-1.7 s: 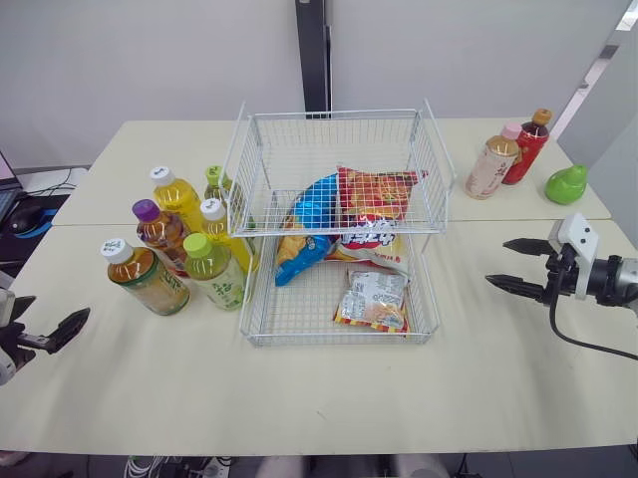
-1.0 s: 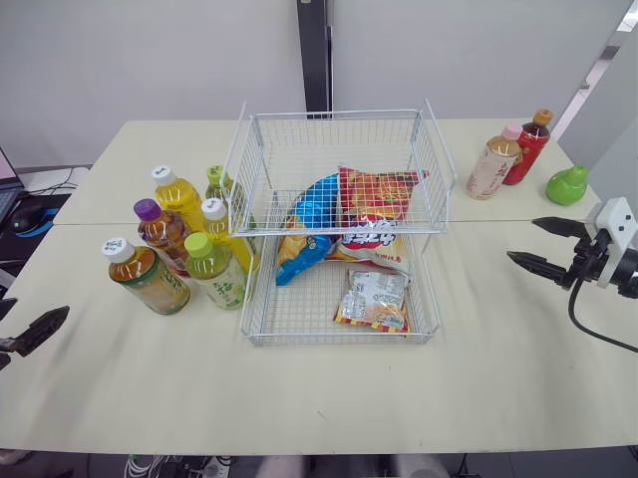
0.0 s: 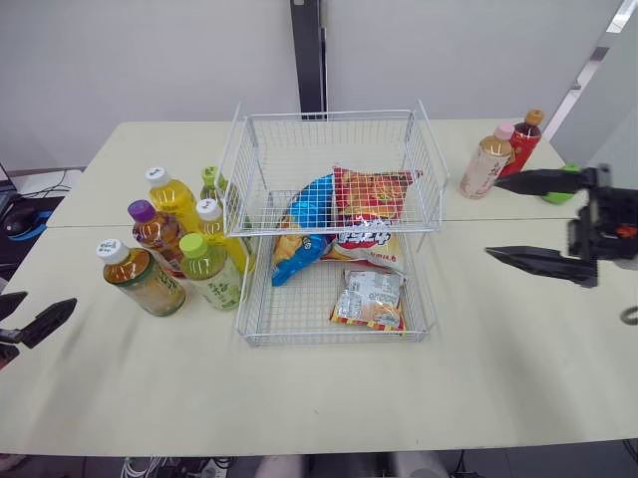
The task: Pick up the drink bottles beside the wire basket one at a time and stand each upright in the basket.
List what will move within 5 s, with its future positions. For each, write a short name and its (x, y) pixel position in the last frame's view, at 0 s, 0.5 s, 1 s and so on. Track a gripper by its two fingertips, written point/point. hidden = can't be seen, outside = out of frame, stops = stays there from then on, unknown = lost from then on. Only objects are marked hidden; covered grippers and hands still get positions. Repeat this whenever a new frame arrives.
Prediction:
white-capped tea bottle with dark green label: (150, 280) (150, 280) (150, 280) (150, 280) (150, 280) (130, 222) (98, 125) (234, 54) (357, 83) (375, 103) (372, 104)
left gripper: (28, 293)/(77, 299) (34, 276)/(84, 284) (63, 244)/(115, 253) (95, 229)/(143, 239) (117, 233)/(147, 240) (103, 163)/(122, 168) (65, 42)/(82, 50) outside (371, 9)/(388, 18) (370, 33)/(391, 51) (281, 22)/(309, 48)
right gripper: (493, 182)/(484, 250) (426, 196)/(426, 262) (406, 199)/(411, 264) (414, 196)/(418, 261) (415, 194)/(419, 260) (420, 182)/(419, 248) (430, 162)/(420, 229) (465, 150)/(443, 212) (494, 151)/(457, 207) (491, 158)/(455, 210) (475, 153)/(445, 210)

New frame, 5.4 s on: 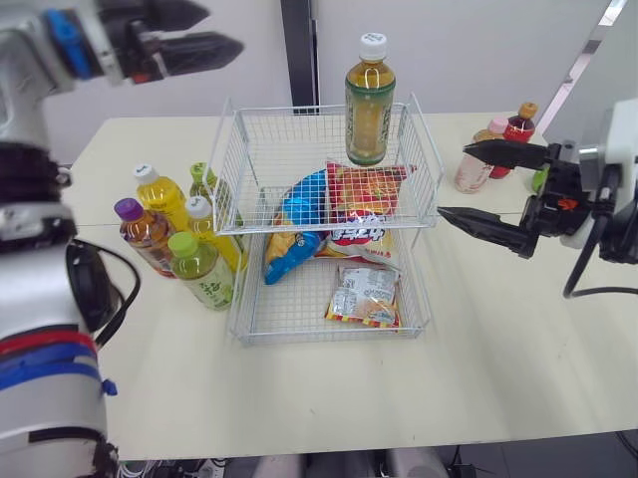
white-capped tea bottle with dark green label: (369, 106) (372, 107) (376, 108) (378, 109) (378, 109) (378, 109) (381, 108) (385, 106) (385, 105) (375, 102) (374, 102)
purple-capped brown tea bottle: (153, 239) (156, 237) (160, 236) (162, 235) (162, 235) (162, 235) (151, 187) (136, 127) (191, 61) (299, 77) (313, 97)
white-capped yellow drink bottle: (166, 204) (170, 203) (174, 203) (176, 202) (176, 202) (176, 202) (178, 201) (181, 199) (180, 199) (170, 200) hidden
green-capped plum tea bottle with pale label: (202, 273) (206, 271) (209, 270) (211, 269) (211, 269) (211, 269) (213, 268) (215, 266) (214, 266) (206, 269) (206, 269)
yellow drink bottle with green label patch: (215, 235) (219, 234) (222, 233) (224, 233) (224, 233) (224, 233) (226, 232) (229, 230) (228, 230) (218, 232) (218, 232)
left gripper: (209, 13)/(243, 46) (147, 96)/(188, 122) (85, 180)/(133, 197) (62, 220)/(113, 231) (98, 194)/(147, 201) (121, 194)/(165, 198) (119, 133)/(155, 139) (112, 55)/(139, 63) (181, 0)/(202, 1) (308, 5)/(327, 12) (304, 25)/(329, 41)
right gripper: (463, 148)/(437, 209) (441, 161)/(420, 222) (420, 174)/(403, 234) (407, 185)/(394, 248) (407, 194)/(397, 263) (406, 193)/(397, 263) (408, 187)/(397, 255) (411, 180)/(397, 246) (423, 172)/(400, 233) (451, 159)/(419, 216) (464, 146)/(430, 200)

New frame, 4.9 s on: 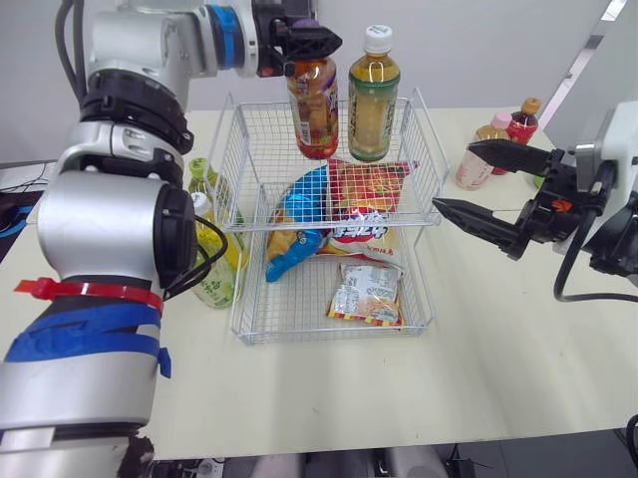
white-capped yellow drink bottle: hidden hidden (162, 200) (166, 199) (172, 198) (174, 197) (174, 197) (174, 197) (155, 179) (124, 121) (170, 35)
left gripper: (319, 27)/(342, 42) (244, 19)/(277, 40) (169, 12)/(212, 38) (124, 61)/(172, 83) (99, 148)/(149, 161) (108, 160)/(158, 166) (138, 157)/(182, 161) (158, 156)/(186, 160) (144, 132)/(163, 135) (102, 85)/(122, 90) outside
right gripper: (467, 146)/(432, 200) (456, 143)/(423, 199) (445, 139)/(415, 197) (423, 146)/(398, 206) (394, 161)/(375, 222) (397, 168)/(375, 228) (399, 171)/(378, 232) (396, 172)/(375, 232) (402, 163)/(380, 224) (416, 144)/(393, 206) (424, 143)/(399, 204)

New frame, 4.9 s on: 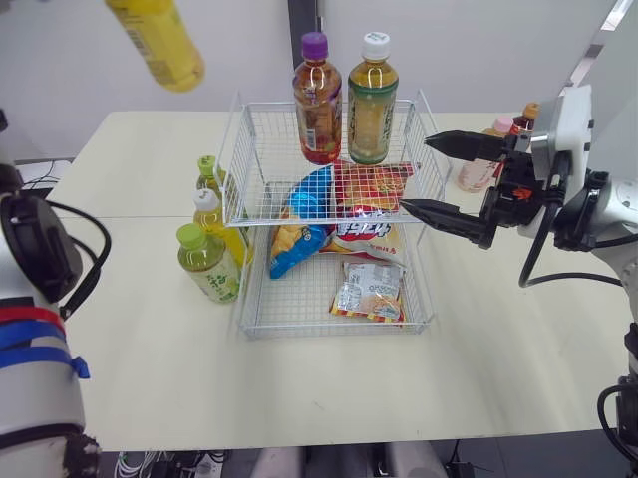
white-capped tea bottle with dark green label: (373, 106) (363, 106) (363, 106) (363, 106) (360, 106) (353, 106) (364, 107) stops
purple-capped brown tea bottle: (319, 106) (310, 104) (311, 105) (312, 107) (309, 109) (303, 110) (315, 110) stops
white-capped yellow drink bottle: (155, 32) (233, 46) (245, 68) (257, 89) (262, 103) (255, 103) (268, 103) stops
green-capped plum tea bottle with pale label: (210, 265) (202, 268) (202, 268) (202, 268) (201, 268) (197, 270) (206, 266) (210, 264) (207, 263) (191, 258) (175, 253)
left gripper: outside (229, 0)/(251, 0) (240, 7)/(268, 14) (250, 14)/(286, 28) (219, 13)/(257, 27) (125, 0)/(159, 5) (69, 165)/(115, 189) (141, 233)/(190, 244) (158, 214)/(211, 220) (153, 208)/(196, 215) (147, 202)/(181, 210)
right gripper: (424, 140)/(399, 202) (427, 152)/(401, 210) (431, 144)/(403, 201) (436, 135)/(405, 193) (440, 125)/(407, 184) (443, 113)/(409, 174) (398, 150)/(391, 225) (381, 182)/(384, 255) stops

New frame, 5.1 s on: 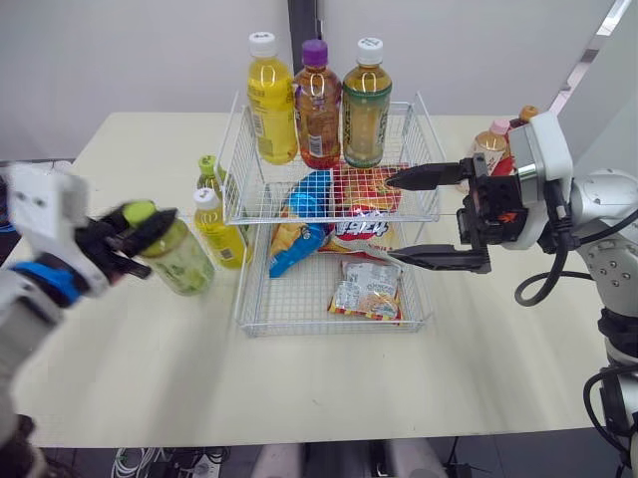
white-capped yellow drink bottle: (271, 104) (271, 104) (263, 103) (261, 103) (261, 103) (259, 103) (256, 103) (262, 103) stops
green-capped plum tea bottle with pale label: (171, 252) (120, 104) (280, 95) (330, 111) (353, 132) (355, 136) (352, 136) (358, 137) stops
left gripper: (146, 201)/(177, 209) (85, 10)/(109, 21) (280, 4)/(301, 16) (341, 27)/(362, 44) (367, 56)/(391, 80) (288, 53)/(318, 82) (183, 43)/(219, 75) (142, 116)/(183, 141) (117, 209)/(161, 225) (159, 192)/(200, 206) (191, 183)/(222, 193)
right gripper: (385, 181)/(387, 253) (405, 174)/(403, 244) (427, 167)/(418, 232) (443, 155)/(427, 218) (457, 143)/(434, 204) (442, 151)/(423, 213) (421, 164)/(407, 229) (400, 189)/(390, 259) (379, 217)/(374, 294) (374, 221)/(368, 294) (370, 224)/(363, 296)

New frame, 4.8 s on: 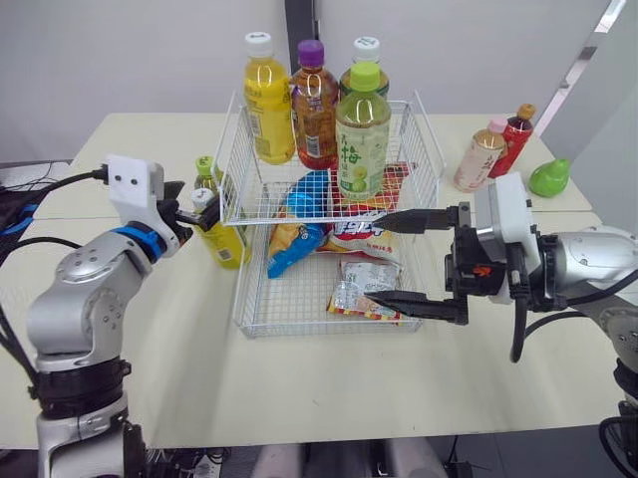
yellow drink bottle with green label patch: (220, 230) (218, 230) (176, 217) (213, 102) (270, 104) (303, 137) (306, 138) stops
left gripper: (184, 182)/(223, 194) (200, 185)/(220, 190) (161, 165)/(184, 170) outside (311, 60)/(332, 79) (319, 60)/(342, 80) (257, 30)/(292, 51) (146, 52)/(194, 72) (90, 147)/(141, 165) (125, 173)/(171, 190) (174, 153)/(216, 163)
right gripper: (371, 223)/(364, 295) (369, 226)/(361, 297) (398, 208)/(387, 276) (404, 195)/(390, 262) (425, 169)/(405, 237) (438, 149)/(414, 216) (431, 151)/(407, 216) (409, 168)/(388, 233) (390, 190)/(371, 256) (392, 201)/(371, 266) (386, 204)/(364, 270)

